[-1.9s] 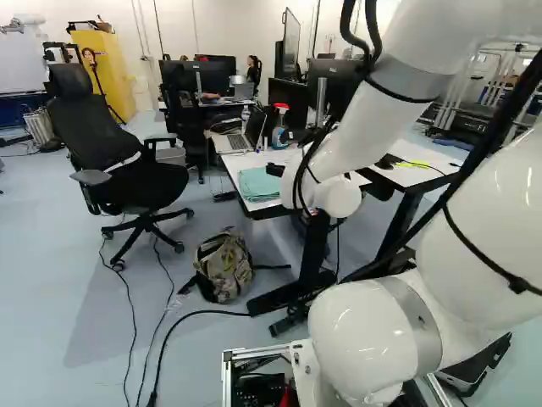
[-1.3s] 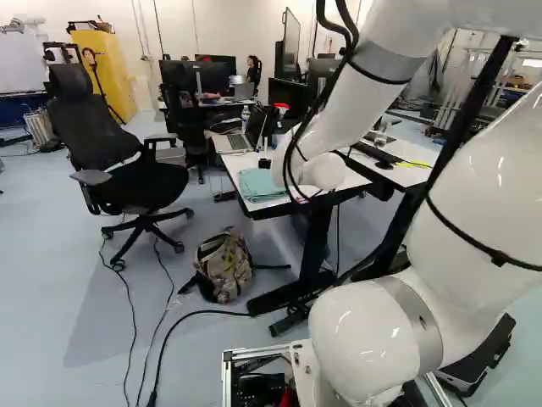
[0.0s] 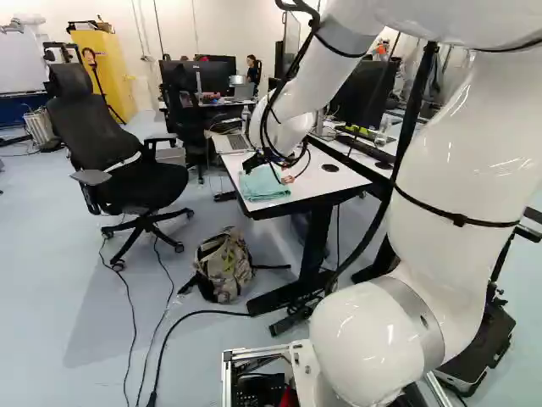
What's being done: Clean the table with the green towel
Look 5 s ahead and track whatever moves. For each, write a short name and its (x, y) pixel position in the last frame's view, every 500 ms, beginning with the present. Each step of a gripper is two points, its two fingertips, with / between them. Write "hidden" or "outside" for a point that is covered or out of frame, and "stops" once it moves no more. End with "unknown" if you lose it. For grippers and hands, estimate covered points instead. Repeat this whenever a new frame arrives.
green towel: (263, 183) (263, 183) (263, 183) (263, 183) (263, 183) (263, 184) (263, 183) (267, 178) (278, 173) (290, 167) (301, 165)
robot's right gripper: (248, 173)/(280, 169) (245, 168)/(276, 165) (245, 175)/(275, 171) (245, 177)/(275, 173) (245, 178)/(275, 174) (254, 179)/(265, 177) (259, 176)/(260, 176) (262, 168)/(264, 168) (275, 160)/(276, 160) (287, 153)/(289, 153) (300, 152)/(302, 152)

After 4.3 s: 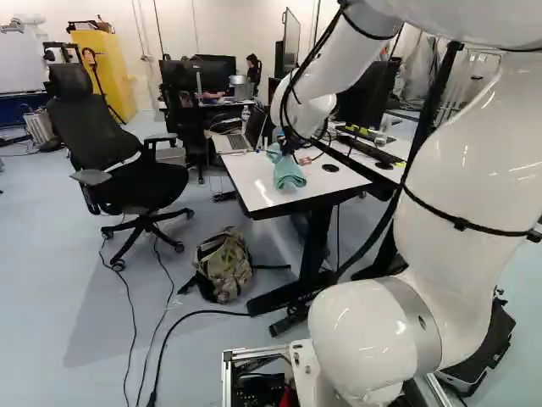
green towel: (285, 168) (297, 166) (306, 165) (310, 162) (311, 167) (310, 173) (309, 176) stops
robot's right gripper: (282, 155)/(284, 155) (295, 152)/(296, 152) (305, 151)/(307, 152) (310, 150)/(311, 150) (309, 153)/(311, 153) (308, 161)/(310, 161) (307, 168)/(309, 168) (307, 169)/(309, 169) (307, 175)/(309, 175) (307, 175)/(309, 176) (303, 170)/(304, 170)

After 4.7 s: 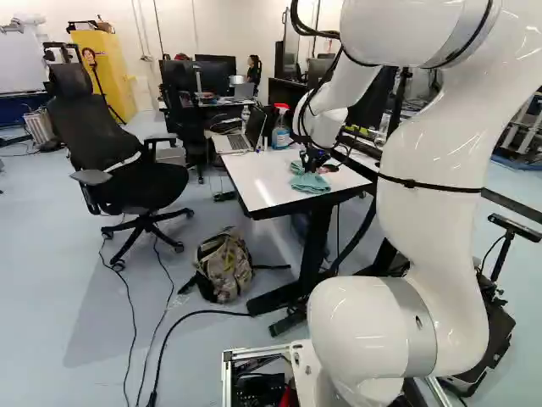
green towel: (309, 178) (308, 177) (308, 177) (307, 176) (306, 176) (303, 174) (300, 171) (299, 170) (297, 171) (293, 174) (288, 177)
robot's right gripper: (305, 173)/(307, 174) (301, 168)/(303, 168) (303, 169)/(304, 169) (310, 175)/(312, 175) (309, 174)/(311, 174) (302, 169)/(304, 169) (297, 166)/(298, 166) (297, 161)/(299, 162) (293, 161)/(295, 161) (288, 163)/(290, 163) (283, 166)/(285, 166)

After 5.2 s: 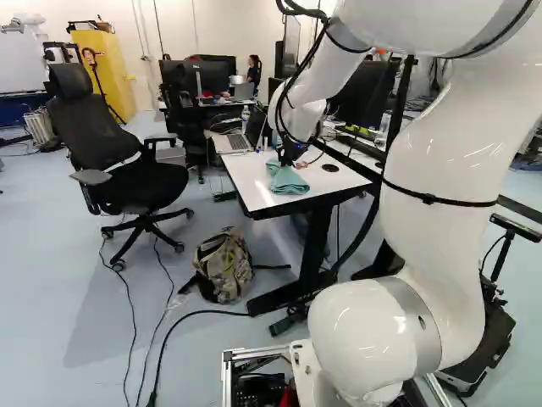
green towel: (286, 178) (286, 178) (286, 178) (286, 176) (288, 172) (290, 167) (292, 162) (293, 160) (292, 163) stops
robot's right gripper: (282, 167)/(283, 167) (281, 167)/(283, 167) (281, 167)/(283, 167) (281, 165)/(283, 165) (284, 158)/(286, 158) (288, 154)/(290, 155) (291, 150)/(293, 151) (292, 149)/(293, 149) (291, 154)/(293, 155) (290, 160)/(292, 160) (290, 160)/(292, 160)

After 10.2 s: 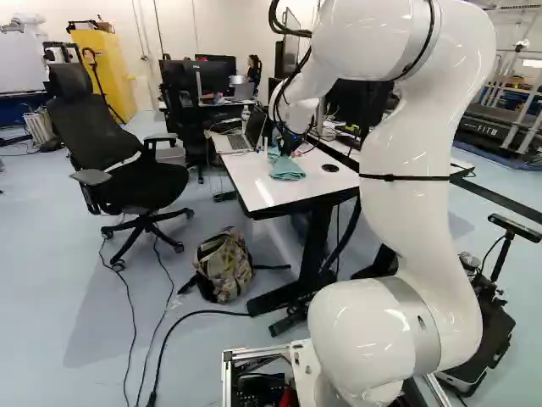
robot's right gripper: (282, 156)/(283, 156) (276, 158)/(278, 158) (272, 159)/(273, 159) (274, 153)/(276, 153) (282, 151)/(283, 151) (287, 148)/(289, 148) (287, 145)/(289, 146) (286, 149)/(288, 149) (286, 156)/(287, 156) stops

